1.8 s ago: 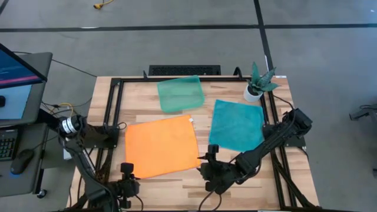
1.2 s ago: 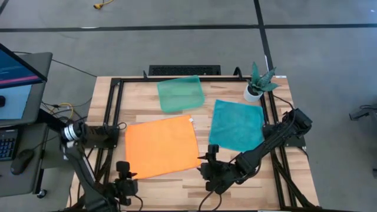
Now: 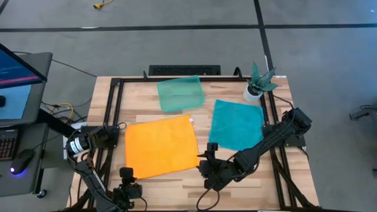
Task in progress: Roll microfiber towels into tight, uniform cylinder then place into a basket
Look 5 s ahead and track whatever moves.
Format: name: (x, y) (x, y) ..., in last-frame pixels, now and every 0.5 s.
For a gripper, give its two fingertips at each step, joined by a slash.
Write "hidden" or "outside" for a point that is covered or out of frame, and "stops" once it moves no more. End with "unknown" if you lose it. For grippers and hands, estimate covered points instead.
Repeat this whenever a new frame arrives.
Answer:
orange microfiber towel: (162, 147) (162, 147) (161, 146) (161, 146) (161, 146) (161, 146) (161, 146) (161, 146) (160, 145) (163, 150) (165, 155)
robot's left gripper: (136, 178)/(137, 183) (138, 176)/(138, 181) (133, 172)/(133, 176) (134, 174)/(135, 176) (138, 172)/(138, 172) (138, 172)/(138, 172) (138, 172)/(138, 172) (139, 172)/(139, 172) (141, 172)/(141, 172) (141, 172)/(141, 172) (141, 175)/(141, 175)
robot's right gripper: (196, 167)/(197, 156) (196, 167)/(197, 156) (196, 167)/(197, 156) (198, 163)/(199, 153) (196, 169)/(195, 159) (193, 171)/(192, 162) (195, 168)/(194, 159) (195, 164)/(195, 163) (195, 164)/(195, 164) (198, 165)/(198, 165) (197, 173)/(197, 173)

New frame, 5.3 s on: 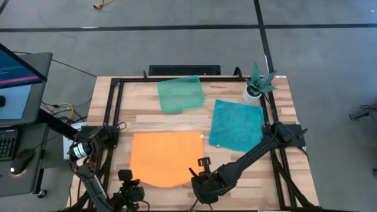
robot's left gripper: (139, 179)/(139, 179) (142, 179)/(142, 179) (145, 169)/(145, 169) (140, 157)/(140, 157) (141, 148)/(141, 148) (141, 144)/(141, 144) (141, 144)/(142, 146) (141, 145)/(143, 148) (146, 150)/(147, 154) (150, 154)/(151, 158) (155, 151)/(157, 156)
robot's right gripper: (199, 179)/(199, 179) (200, 183)/(200, 183) (203, 173)/(203, 173) (198, 160)/(198, 160) (201, 151)/(201, 151) (201, 148)/(201, 148) (199, 149)/(199, 149) (199, 151)/(199, 149) (198, 151)/(199, 146) (201, 150)/(202, 145) (202, 151)/(202, 147)

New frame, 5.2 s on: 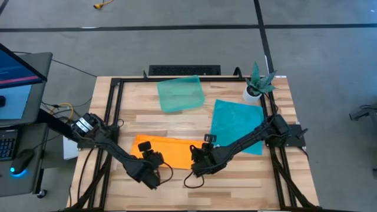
orange microfiber towel: (168, 152) (168, 144) (167, 139) (167, 139) (166, 142) (161, 153) (160, 154) (161, 155) (167, 158) stops
robot's left gripper: (156, 153)/(158, 158) (154, 142)/(155, 145) (161, 139)/(163, 143) (177, 147)/(179, 152) (178, 155)/(179, 160) (157, 173)/(156, 178) (157, 151)/(159, 155) (153, 134)/(155, 137) (164, 136)/(166, 140) (174, 139)/(176, 143) (165, 152)/(165, 157)

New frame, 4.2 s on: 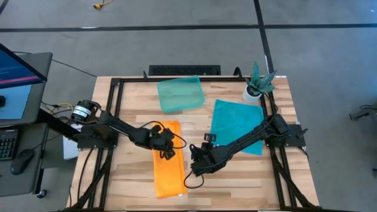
orange microfiber towel: (169, 159) (169, 159) (169, 159) (169, 159) (169, 159) (170, 154) (171, 145) stops
robot's left gripper: (171, 140)/(173, 144) (172, 140)/(174, 145) (161, 164)/(161, 170) (164, 182)/(163, 187) (168, 171)/(166, 176) (168, 160)/(167, 165) (169, 151)/(169, 156) (166, 167)/(165, 172) (165, 172)/(165, 177) stops
robot's right gripper: (201, 150)/(202, 146) (202, 150)/(203, 146) (198, 158)/(198, 153) (195, 173)/(194, 168) (194, 171)/(194, 166) stops

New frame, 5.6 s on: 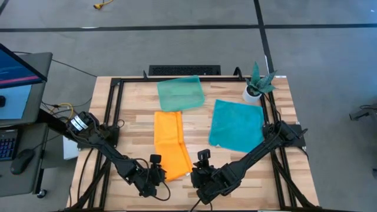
robot's left gripper: (167, 173)/(166, 178) (168, 176)/(168, 181) (160, 179)/(159, 184) (162, 184)/(161, 190) (160, 181)/(160, 186) (162, 183)/(161, 188) (163, 182)/(163, 187) (165, 179)/(164, 184) (164, 180)/(163, 186) stops
robot's right gripper: (194, 168)/(194, 163) (194, 169)/(194, 164) (196, 169)/(195, 164) (198, 170)/(197, 165) (211, 167)/(211, 163) (201, 175)/(201, 169) (197, 181)/(197, 175) (206, 170)/(205, 165) (203, 170)/(203, 166) (198, 171)/(198, 166) (195, 176)/(195, 171)

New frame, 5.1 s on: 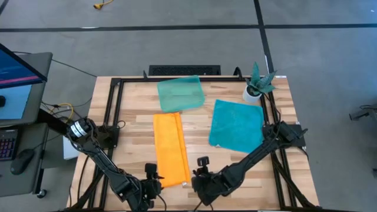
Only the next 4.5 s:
robot's left gripper: (164, 178)/(164, 187) (169, 175)/(170, 183) (170, 180)/(170, 187) (176, 188)/(175, 193) (168, 188)/(167, 192) (167, 185)/(165, 194) (165, 181)/(163, 191) (165, 180)/(164, 189) (164, 178)/(164, 187) (164, 181)/(164, 182)
robot's right gripper: (194, 179)/(193, 173) (189, 186)/(188, 181) (185, 189)/(184, 184) (185, 193)/(183, 188) (185, 192)/(184, 187) (185, 193)/(183, 187) (184, 186)/(181, 178) (185, 186)/(182, 177) (184, 184)/(182, 176) (183, 176)/(183, 175)

